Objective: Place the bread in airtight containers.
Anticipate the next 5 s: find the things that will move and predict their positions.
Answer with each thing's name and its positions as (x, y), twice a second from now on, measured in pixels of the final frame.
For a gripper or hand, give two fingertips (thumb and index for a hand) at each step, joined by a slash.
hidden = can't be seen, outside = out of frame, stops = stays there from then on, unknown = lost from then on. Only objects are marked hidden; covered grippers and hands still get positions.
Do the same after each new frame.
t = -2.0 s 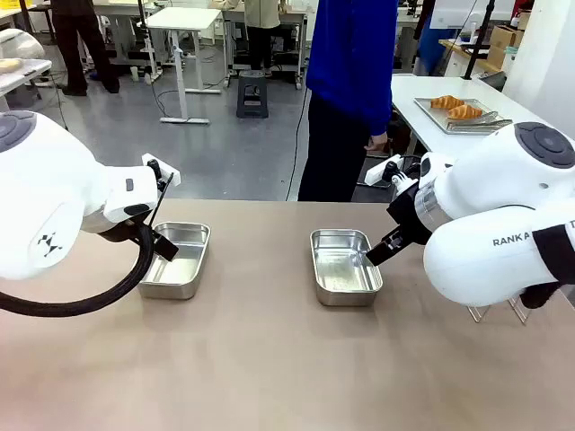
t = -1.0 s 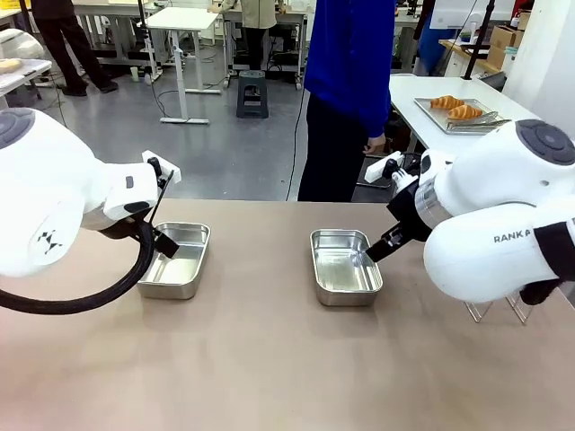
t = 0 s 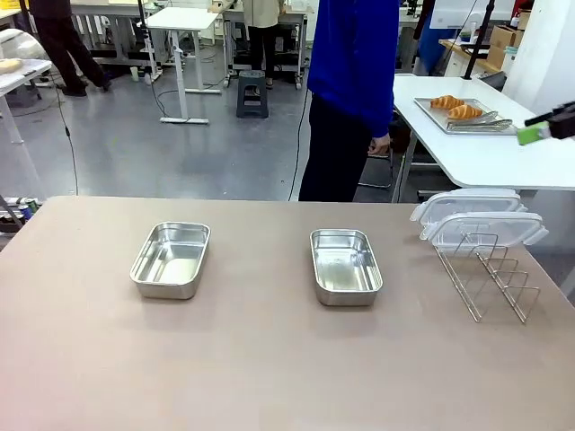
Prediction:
golden croissant: (464, 112) (464, 112) (464, 112) (464, 112) (464, 112) (464, 112) (453, 106) (426, 91) (390, 82) (324, 95) (257, 108)
golden croissant: (447, 103) (447, 103) (447, 103) (447, 103) (447, 103) (447, 103) (441, 98) (427, 84) (406, 77) (355, 93) (304, 110)
metal baking tray: (467, 116) (467, 116) (467, 116) (467, 116) (467, 116) (467, 116) (457, 111) (431, 98) (397, 90) (328, 102) (259, 114)
metal serving tongs: (481, 122) (481, 122) (481, 122) (481, 122) (481, 122) (481, 122) (465, 116) (427, 102) (380, 91) (297, 98) (214, 105)
hand on the left: (369, 152)/(377, 154) (368, 151)/(376, 154) (372, 147)/(379, 150) (380, 141)/(386, 145) (388, 136)/(393, 139) (444, 131)/(451, 137) (459, 122)/(466, 130) (414, 106)/(415, 114) (360, 93)/(356, 103) (275, 97)/(268, 104) (190, 101)/(181, 106)
hand on the right: outside outside outside outside outside outside outside outside (411, 71)/(421, 76) (370, 91)/(379, 98) (329, 111)/(338, 119)
robot's right gripper: (523, 128)/(514, 136) (543, 158)/(546, 165) (544, 167)/(548, 173) stops

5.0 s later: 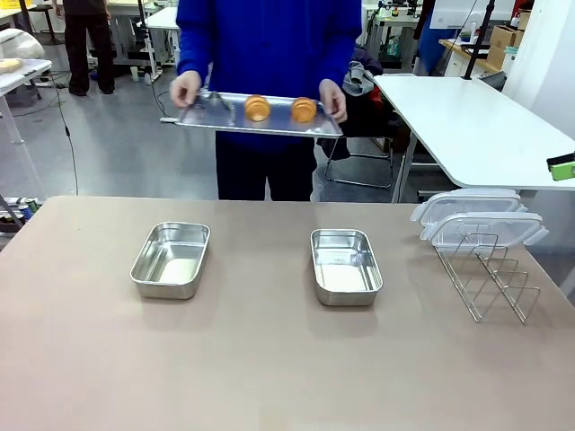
golden croissant: (257, 108) (236, 120) (221, 129) (225, 127) (236, 124) (242, 123) (248, 121) (259, 123) stops
golden croissant: (304, 110) (287, 120) (274, 128) (278, 124) (288, 121) (295, 121) (302, 120) (312, 123) stops
metal baking tray: (259, 114) (238, 127) (222, 137) (228, 134) (240, 132) (244, 130) (249, 128) (261, 131) stops
metal serving tongs: (214, 105) (190, 120) (171, 132) (177, 130) (188, 127) (193, 125) (199, 122) (212, 123) stops
hand on the left: (190, 101)/(181, 106) (167, 118)/(156, 123) (148, 130)/(136, 136) (147, 127)/(138, 134) (157, 125)/(150, 132) (164, 121)/(157, 127) (172, 118)/(164, 122) (183, 119)/(176, 124) (186, 119)/(179, 123) stops
hand on the right: (329, 111)/(338, 119) (315, 120)/(324, 128) (304, 126)/(313, 135) (307, 122)/(316, 130) (316, 120)/(325, 127) (324, 120)/(332, 127) (332, 120)/(340, 127) (342, 123)/(350, 130) stops
robot's left gripper: outside outside outside outside (30, 131)/(17, 125) (107, 160)/(72, 158) (113, 166)/(76, 166) (140, 207)/(103, 205) (146, 237)/(107, 234) (157, 254)/(117, 254) (158, 264)/(123, 263)
robot's right gripper: (547, 167)/(551, 172) (547, 167)/(551, 172) (547, 167)/(551, 172) (547, 167)/(551, 172) (478, 160)/(464, 164) (413, 195)/(377, 199) (413, 203)/(376, 206) (406, 233)/(365, 234) (401, 253)/(359, 253) (399, 267)/(358, 266) (393, 269)/(356, 268)

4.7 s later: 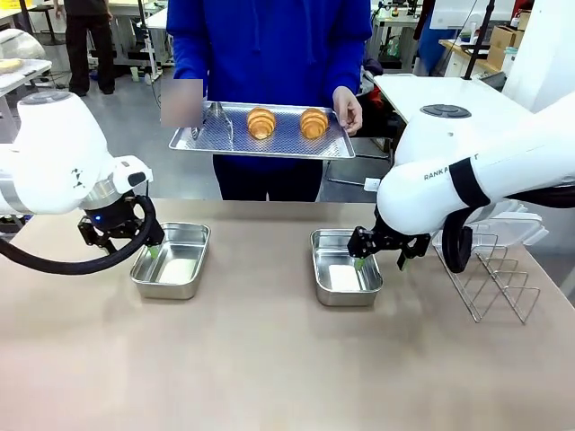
stainless steel container: (171, 260) (167, 260) (164, 260) (163, 259) (165, 251) (180, 216) (178, 197) (172, 197) stops
stainless steel container: (346, 267) (346, 267) (347, 268) (349, 268) (351, 260) (354, 225) (355, 209) stops
golden croissant: (261, 123) (262, 123) (262, 122) (261, 120) (260, 119) (259, 116) (258, 112) (254, 112) (250, 120) (246, 114) (207, 152)
golden croissant: (314, 123) (314, 123) (314, 123) (313, 122) (313, 121) (312, 117) (311, 112) (307, 111) (303, 117) (304, 121) (311, 121)
metal serving tongs: (214, 122) (215, 121) (215, 120) (214, 119) (213, 118) (212, 116) (210, 112) (206, 112) (226, 98) (240, 90) (206, 124)
hand on the left: (189, 119)/(181, 124) (190, 118)/(182, 123) (191, 117)/(183, 123) (190, 117)/(182, 122) (189, 115)/(181, 120) (186, 112)/(177, 116) (184, 105)/(176, 111) (203, 106)/(182, 109) (232, 91)/(209, 98) (242, 79)/(224, 90) (214, 106)/(189, 116)
hand on the right: (343, 125)/(351, 132) (344, 125)/(351, 132) (344, 126)/(351, 132) (342, 125)/(350, 131) (341, 123)/(349, 131) (341, 120)/(349, 128) (339, 115)/(346, 124) (335, 114)/(342, 123) (331, 119)/(338, 127) (332, 123)/(339, 129) (339, 122)/(346, 128)
robot's left gripper: (157, 259)/(118, 258) (153, 265)/(127, 264) (143, 263)/(139, 262) (143, 263)/(140, 263) (143, 263)/(140, 263) (157, 224)/(154, 223) (159, 197)/(155, 197) (147, 201)/(143, 201) stops
robot's right gripper: (398, 270)/(357, 269) (388, 270)/(359, 270) (379, 270)/(368, 270) (375, 270)/(371, 269) (375, 269)/(371, 269) (381, 230)/(376, 230) (383, 209)/(378, 209) stops

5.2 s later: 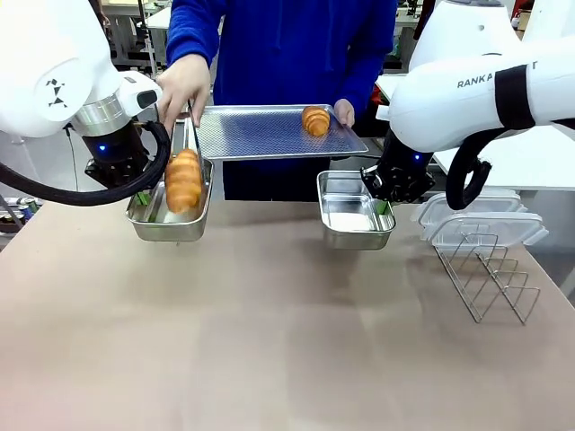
stainless steel container: (171, 198) (171, 198) (171, 198) (171, 198) (171, 198) (171, 198) (159, 210) (144, 250) (150, 268) stops
golden croissant: (183, 181) (185, 202) (185, 202) (185, 202) (185, 202) (185, 202) (174, 213) (158, 253) (164, 271) stops
golden croissant: (315, 120) (316, 119) (302, 112) (294, 108) (286, 103) (278, 99) (299, 100) (315, 104) (314, 108) (302, 107) (291, 108)
metal baking tray: (269, 132) (270, 133) (257, 123) (248, 119) (239, 114) (230, 110) (252, 110) (270, 113) (267, 119) (256, 119) (245, 124)
metal serving tongs: (184, 146) (181, 153) (214, 116) (205, 112) (196, 108) (187, 104) (210, 103) (229, 106) (226, 113) (258, 84) (270, 86)
hand on the left: (197, 125)/(166, 135) (199, 126)/(166, 135) (224, 109)/(198, 118) (204, 104)/(183, 112) (184, 99)/(168, 107) (164, 94)/(154, 101) (186, 90)/(166, 103) (226, 90)/(208, 106) (234, 104)/(208, 114) (257, 75)/(240, 91) (265, 74)/(250, 90)
hand on the right: (343, 122)/(349, 127) (344, 119)/(350, 124) (330, 115)/(337, 119) (322, 110)/(329, 115) (314, 105)/(321, 110) (306, 101)/(314, 106) (328, 102)/(335, 108) (343, 108)/(350, 113) (341, 110)/(349, 115) (330, 107)/(338, 112) (320, 107)/(327, 112)
robot's left gripper: (148, 203)/(145, 203) (148, 203)/(145, 203) (148, 203)/(145, 203) (148, 203)/(145, 203) (148, 203)/(145, 203) (148, 203)/(145, 203) (135, 218)/(131, 219) (121, 258)/(118, 258) (129, 276)/(125, 276) (137, 268)/(122, 269) (130, 203)/(105, 205)

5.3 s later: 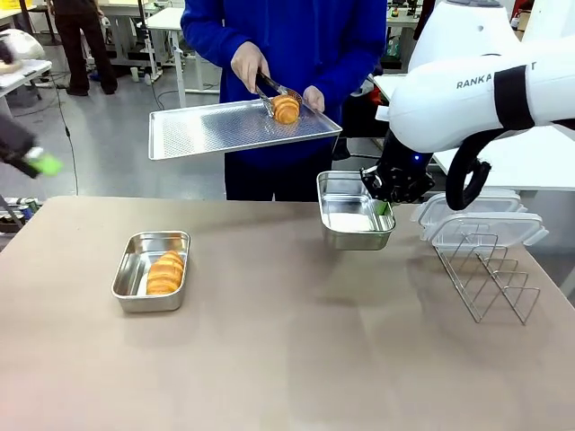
stainless steel container: (356, 210) (356, 210) (356, 210) (356, 210) (357, 213) (360, 228) (364, 244) (367, 257) (365, 261) stops
golden croissant: (285, 110) (289, 97) (315, 147) (341, 197) (344, 216) (349, 231) (353, 247) (356, 260) stops
metal baking tray: (239, 127) (252, 125) (267, 127) (283, 130) (278, 128) (254, 124) (230, 120) (213, 114) (229, 102) (293, 89) (370, 75)
metal serving tongs: (274, 92) (274, 84) (302, 125) (330, 165) (298, 129) (246, 121) (194, 114) (157, 107) (177, 101) (259, 90) (357, 77)
hand on the left: (267, 77)/(252, 92) (266, 71)/(255, 87) (294, 100)/(281, 120) (321, 129)/(307, 153) (285, 99)/(268, 121) (230, 99)/(214, 117) (175, 99)/(161, 114) (133, 98)/(121, 111) (144, 95)/(135, 112) (230, 88)/(226, 103) (335, 79)/(336, 91)
hand on the right: (314, 108)/(321, 112) (324, 109)/(332, 113) (335, 110)/(343, 114) (345, 111)/(353, 116) (342, 110)/(350, 115) (324, 110)/(332, 115) (306, 110)/(314, 115) (291, 106)/(300, 110) (293, 82)/(301, 87) (326, 69)/(335, 73) (367, 58)/(377, 60)
robot's left gripper: (52, 177)/(39, 178) outside stops
robot's right gripper: (383, 214)/(378, 213) (383, 214)/(378, 213) (383, 214)/(378, 213) (383, 214)/(378, 213) (383, 214)/(378, 213) (383, 215)/(378, 214) (390, 236)/(385, 235) (392, 262)/(388, 261) (396, 260)/(383, 259) (400, 222)/(368, 219) (400, 162)/(370, 161)

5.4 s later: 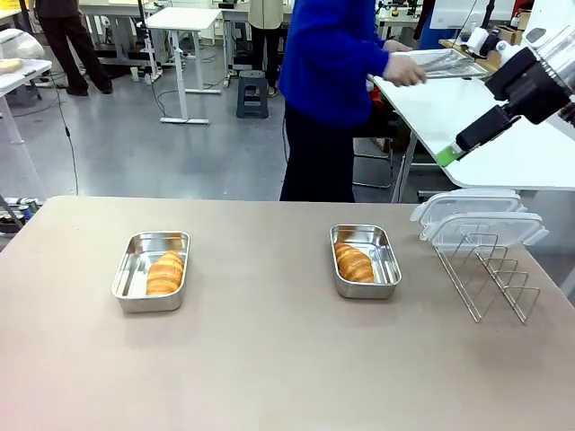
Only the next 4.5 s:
metal baking tray: (431, 65) (452, 87) (465, 111) stops
metal serving tongs: (435, 67) (467, 92) (476, 117) (479, 119) stops
hand on the left: (419, 73)/(424, 82) (464, 97)/(469, 105) (473, 122)/(478, 130) (474, 125)/(479, 132) (463, 126)/(466, 134) (404, 126)/(400, 136) (359, 143)/(353, 149) (356, 158)/(350, 163) (348, 155)/(341, 161) (326, 163)/(320, 168)
hand on the right: (400, 49)/(411, 50) (421, 65)/(429, 69) outside outside outside outside outside outside (374, 132)/(379, 135) (380, 141)/(384, 145)
robot's right gripper: (451, 159)/(436, 162) (456, 161)/(441, 165) (456, 160)/(441, 165) (462, 169)/(449, 179) (510, 188)/(534, 214) (520, 189)/(554, 217) (510, 191)/(530, 225) (499, 205)/(516, 239) (490, 212)/(500, 237) (491, 213)/(497, 229)

